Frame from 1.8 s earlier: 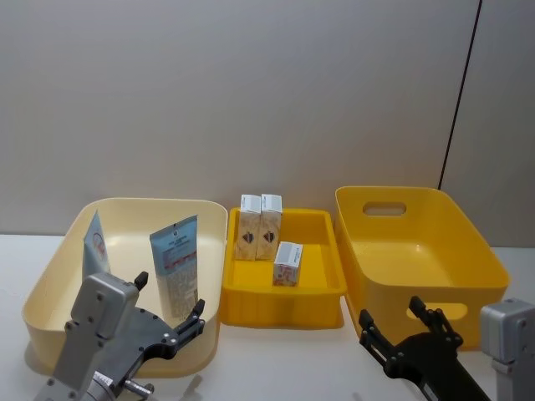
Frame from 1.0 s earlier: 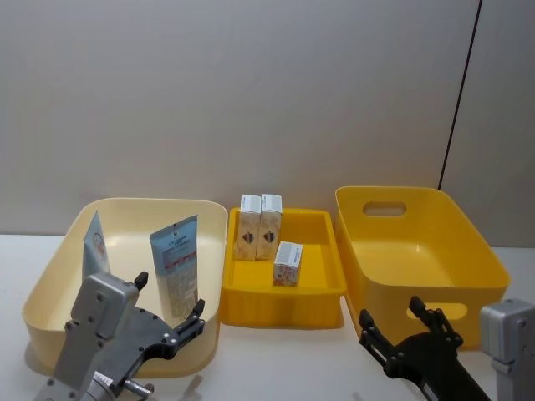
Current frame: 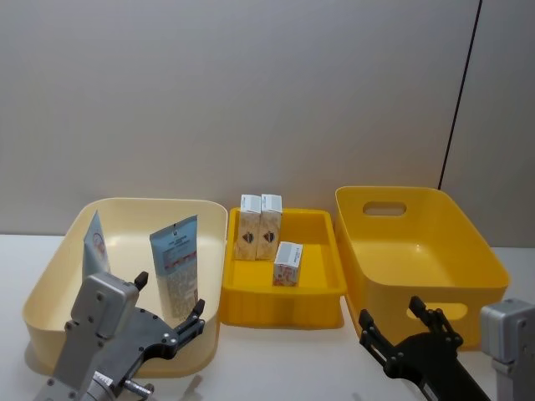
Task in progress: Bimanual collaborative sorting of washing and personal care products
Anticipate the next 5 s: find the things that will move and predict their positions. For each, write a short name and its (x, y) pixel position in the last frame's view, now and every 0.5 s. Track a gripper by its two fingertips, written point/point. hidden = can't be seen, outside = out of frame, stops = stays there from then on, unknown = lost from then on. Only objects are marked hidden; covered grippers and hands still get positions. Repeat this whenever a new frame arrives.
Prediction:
robot's right gripper: (363, 312)/(412, 298) (342, 302)/(390, 288) (317, 277)/(365, 265) (303, 258)/(349, 248) (278, 252)/(322, 243) (261, 251)/(303, 240) (265, 252)/(307, 242) (266, 253)/(308, 245) (263, 255)/(312, 245) (265, 255)/(310, 246) (276, 253)/(299, 248)

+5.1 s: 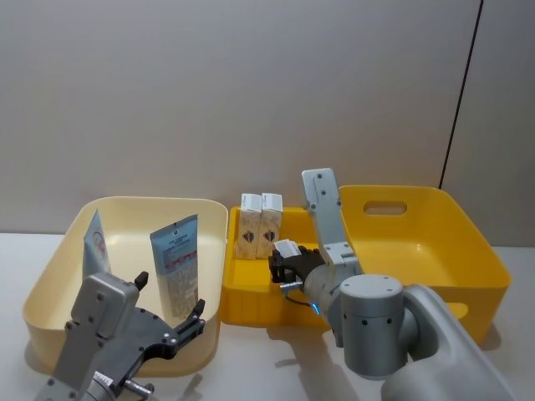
small white carton with orange floral print: (287, 272) (287, 272) (297, 234) (320, 196) (392, 155) (432, 157) (429, 199) (414, 250) (411, 272) stops
robot's right gripper: (277, 252)/(298, 248) (277, 252)/(297, 248) (279, 226)/(300, 221) (305, 165)/(327, 160) (378, 113)/(403, 109) (431, 125)/(456, 120) (421, 169)/(444, 165) (400, 218)/(423, 214) (382, 239)/(423, 232) (381, 229)/(430, 221) (391, 197)/(444, 187)

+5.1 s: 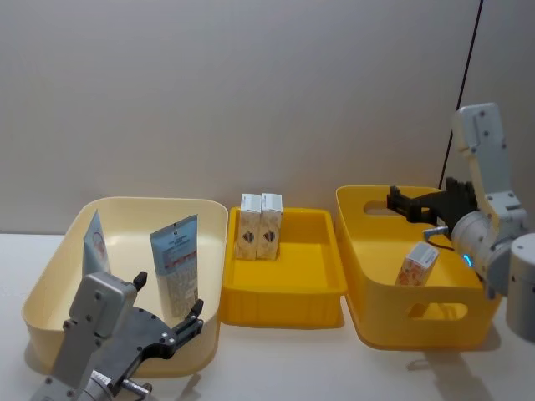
blue and white facial cleanser tube: (177, 269) (177, 269) (177, 269) (177, 269) (177, 269) (179, 270) (186, 274) (186, 274) (186, 274) (186, 274) (187, 246)
robot's left gripper: (144, 273)/(198, 301) (131, 260)/(184, 286) (140, 253)/(190, 278) (148, 239)/(196, 263) (162, 235)/(207, 259) (175, 237)/(211, 257) (187, 243)/(203, 252) (190, 246)/(199, 251) (190, 246)/(199, 251) (190, 245)/(199, 250) (189, 217)/(199, 222)
robot's right gripper: (394, 189)/(447, 179) (408, 148)/(467, 136) (416, 131)/(478, 117) (418, 125)/(481, 111) stops

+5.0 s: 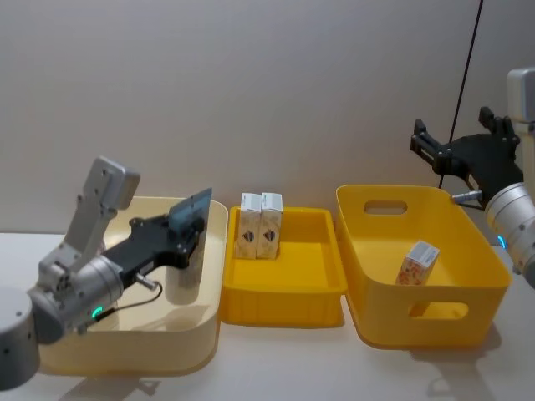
blue and white facial cleanser tube: (187, 246) (209, 169) (234, 103) (243, 87) (243, 89) (241, 94) (233, 99) (231, 108) (230, 114) (229, 118) (230, 120)
robot's left gripper: (189, 217)/(199, 222) (209, 139)/(219, 145) (238, 63)/(248, 69) (246, 49)/(256, 56) (246, 54)/(257, 60) (242, 59)/(253, 66) (234, 63)/(245, 69) (232, 72)/(242, 79) (232, 80)/(243, 86) (231, 84)/(242, 91) (232, 86)/(242, 92)
robot's right gripper: (419, 122)/(482, 108) (416, 124)/(479, 109) (385, 133)/(442, 113) (343, 158)/(393, 132) (326, 156)/(376, 130) (287, 161)/(334, 135) (253, 188)/(294, 159) (228, 183)/(270, 152) (211, 182)/(253, 148) (207, 181)/(249, 146) (201, 177)/(243, 143)

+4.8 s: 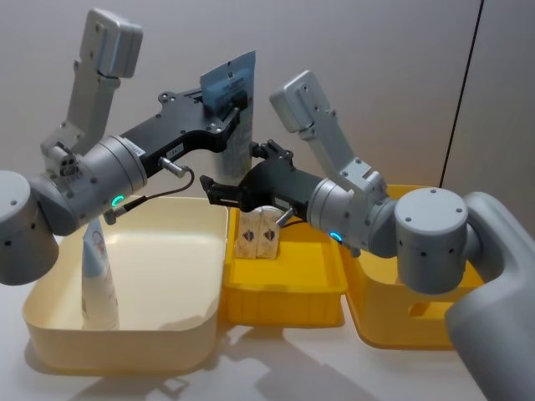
blue and white facial cleanser tube: (230, 119) (230, 121) (230, 121) (230, 121) (230, 121) (230, 121) (233, 120) (260, 113) (325, 106) (388, 108) (433, 127)
robot's left gripper: (232, 86)/(242, 92) (232, 86)/(242, 92) (232, 86)/(242, 92) (232, 86)/(243, 92) (232, 86)/(243, 92) (231, 84)/(246, 93) (221, 77)/(259, 99) (215, 74)/(264, 103) stops
robot's right gripper: (203, 179)/(245, 144) (200, 176)/(241, 143) (203, 169)/(233, 147) (204, 168)/(232, 147) (204, 169)/(232, 147) (204, 169)/(232, 147) (204, 169)/(232, 147) (231, 159)/(259, 138) (297, 149)/(327, 130) (370, 147)/(401, 128) (425, 162)/(456, 145)

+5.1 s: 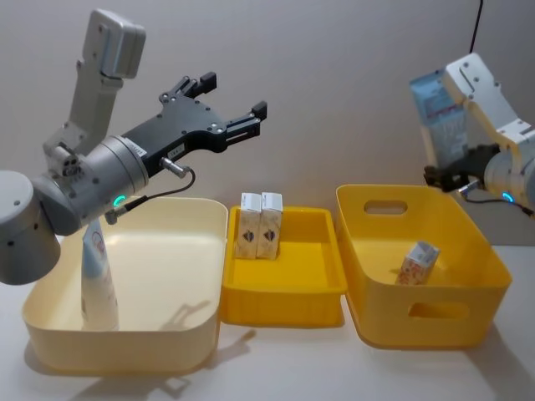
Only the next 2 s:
small white carton with orange floral print: (414, 272) (417, 272) (426, 276) (432, 292) (434, 302)
blue and white facial cleanser tube: (442, 131) (424, 170) (397, 229) (389, 257) (391, 260)
robot's right gripper: (429, 168)/(459, 151) (409, 202)/(435, 187) (387, 207)/(414, 193) (374, 209)/(413, 189) (372, 208)/(411, 189)

